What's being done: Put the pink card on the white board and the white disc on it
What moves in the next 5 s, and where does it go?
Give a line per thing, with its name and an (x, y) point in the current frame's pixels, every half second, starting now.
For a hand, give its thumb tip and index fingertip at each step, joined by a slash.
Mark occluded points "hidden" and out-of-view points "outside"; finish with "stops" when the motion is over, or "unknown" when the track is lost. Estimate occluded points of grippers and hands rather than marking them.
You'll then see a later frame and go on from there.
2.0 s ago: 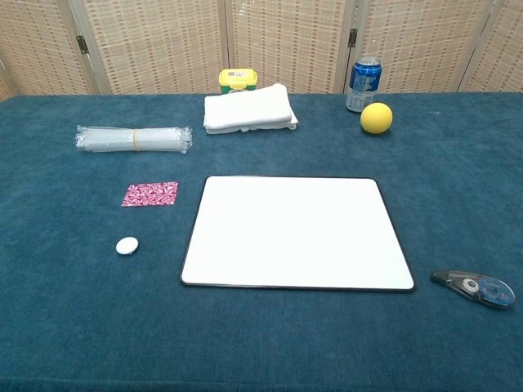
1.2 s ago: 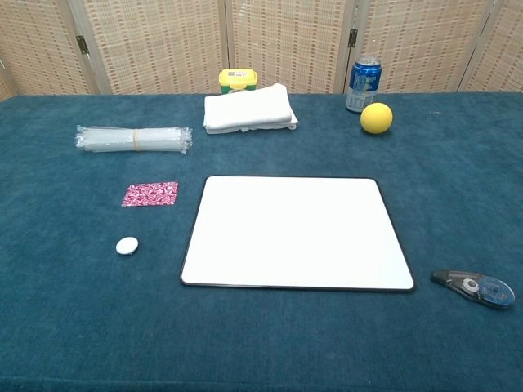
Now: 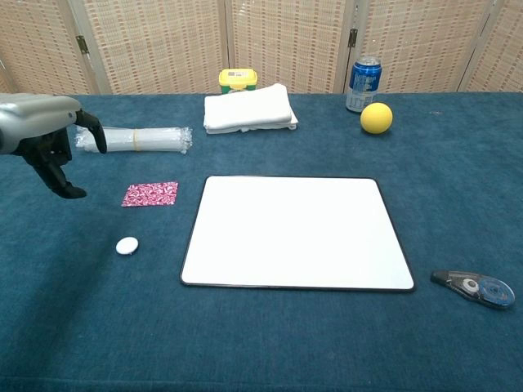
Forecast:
pink patterned card: (150, 194) (150, 194) (150, 194) (150, 194) (150, 194) (150, 194) (150, 195) (150, 197) (159, 192) (199, 195) (253, 217)
five-fingered robot hand: (83, 194)/(104, 151) (114, 198)/(128, 162) (143, 198)/(155, 164) (154, 204)/(164, 172) (148, 210)/(159, 180) (147, 208)/(158, 178) (149, 209)/(156, 181) (150, 212)/(157, 185) (157, 206)/(167, 178) (195, 212)/(208, 181) (247, 231)/(261, 195)

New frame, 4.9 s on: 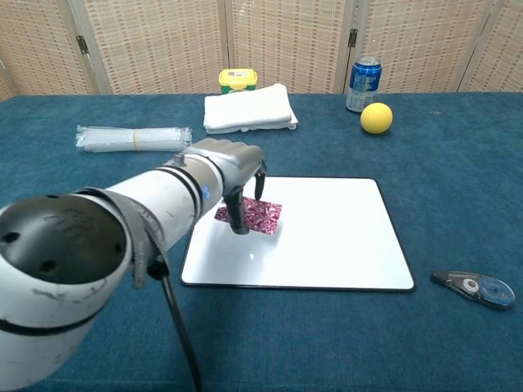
pink patterned card: (249, 215) (269, 225) (277, 229) stops
white disc: hidden hidden (127, 246) (127, 246) (127, 246) (127, 246) (127, 246) (127, 245) (135, 234) (182, 223) (244, 207)
five-fingered robot hand: (244, 232)/(257, 198) (260, 229)/(277, 182) (205, 237)/(220, 196) (148, 245)/(160, 211) (131, 252)/(141, 219) (128, 257)/(136, 227) (127, 257)/(130, 233) (129, 257)/(131, 236) (137, 248)/(138, 224) (183, 238)/(186, 212) (241, 223)/(248, 197)

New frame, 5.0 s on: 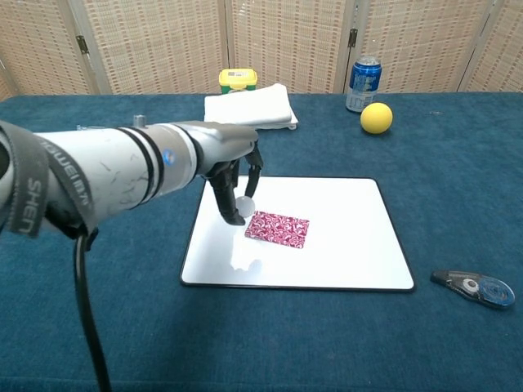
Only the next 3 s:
white disc: (244, 207) (275, 213) (278, 215) (281, 222) (282, 228) stops
five-fingered robot hand: (241, 223)/(248, 197) (270, 227)/(278, 203) (274, 228)/(282, 205) (277, 233)/(285, 213) (277, 231)/(290, 206) (206, 203)/(238, 148) outside

